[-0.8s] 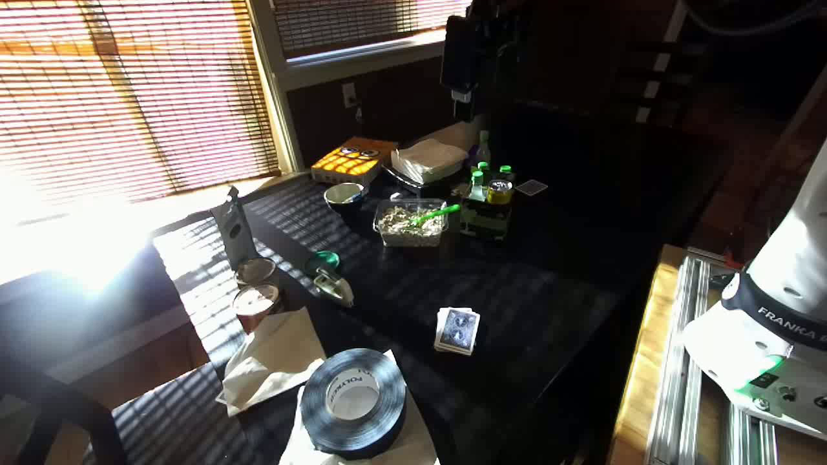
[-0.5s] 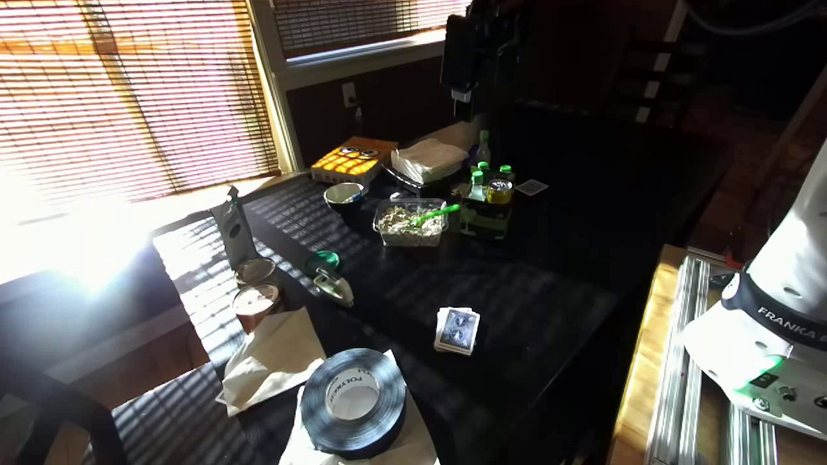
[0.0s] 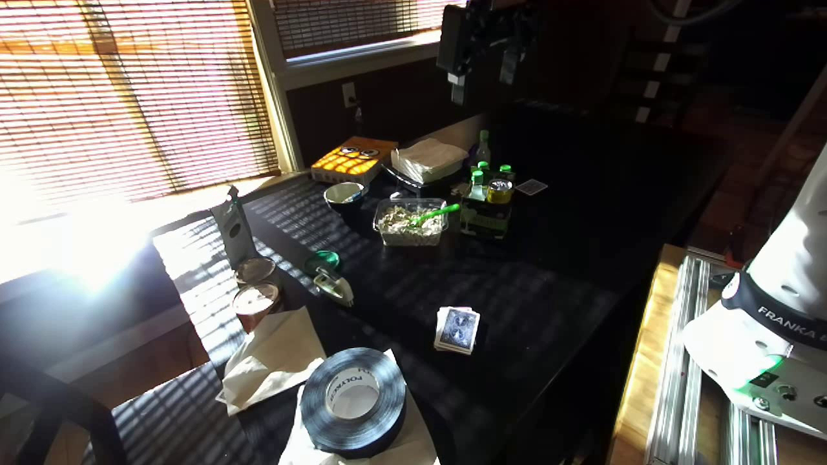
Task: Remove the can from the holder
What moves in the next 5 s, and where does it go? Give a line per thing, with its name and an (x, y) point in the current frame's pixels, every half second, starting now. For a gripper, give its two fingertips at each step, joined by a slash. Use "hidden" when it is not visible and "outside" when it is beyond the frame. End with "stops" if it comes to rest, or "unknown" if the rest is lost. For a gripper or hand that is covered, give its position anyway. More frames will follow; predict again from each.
gripper: (505, 80)/(460, 100) (542, 105)/(497, 111) (543, 127)/(498, 129) (547, 140)/(503, 141) (536, 173)/(497, 167) (521, 184)/(484, 177) (525, 184)/(488, 179) (518, 183)/(481, 179) (527, 183)/(490, 181) (522, 181)/(487, 180) (519, 183)/(488, 182)

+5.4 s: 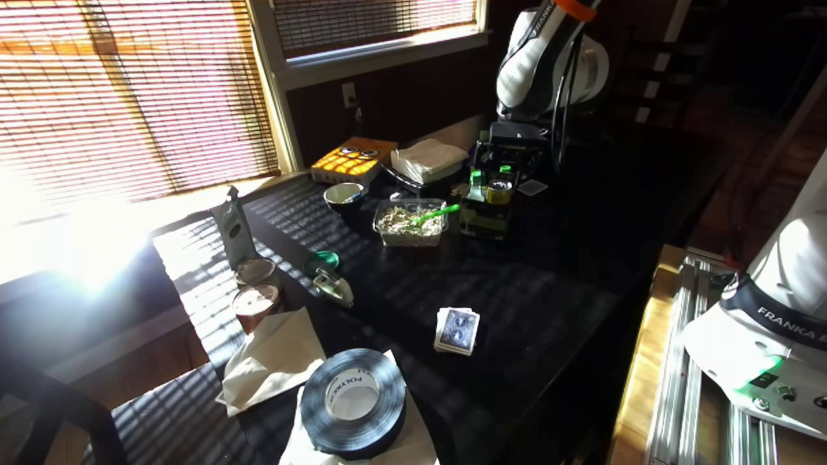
yellow and blue drink can: (499, 207) (499, 207) (499, 201) (500, 196) (499, 191) (491, 190) (483, 188) (475, 198) (464, 225) (452, 239) (447, 243)
gripper: (515, 185)/(487, 183) (520, 189)/(486, 185) (514, 191)/(489, 188) (513, 191)/(488, 188) (515, 167)/(488, 166) (510, 142)/(482, 140) (504, 141)/(474, 142) (492, 170)/(463, 173) (481, 202)/(455, 207) (466, 215)/(442, 221) (461, 217)/(437, 224)

